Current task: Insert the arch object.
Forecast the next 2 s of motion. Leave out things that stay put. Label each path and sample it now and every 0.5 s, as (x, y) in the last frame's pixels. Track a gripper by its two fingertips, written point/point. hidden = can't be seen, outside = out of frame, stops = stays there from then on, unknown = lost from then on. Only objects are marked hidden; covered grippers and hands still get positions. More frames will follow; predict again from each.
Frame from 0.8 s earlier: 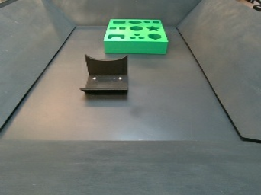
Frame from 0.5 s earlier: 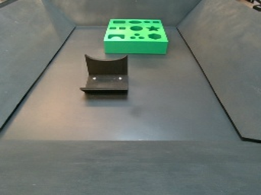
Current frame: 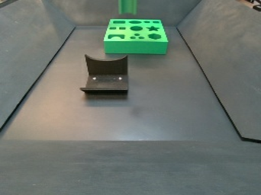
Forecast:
green arch-shaped peg: (128, 4) (122, 13) (116, 21) (115, 22) (116, 27)
robot gripper: outside outside (104, 19)/(124, 20) (105, 19)/(125, 19) (107, 25)/(126, 26)

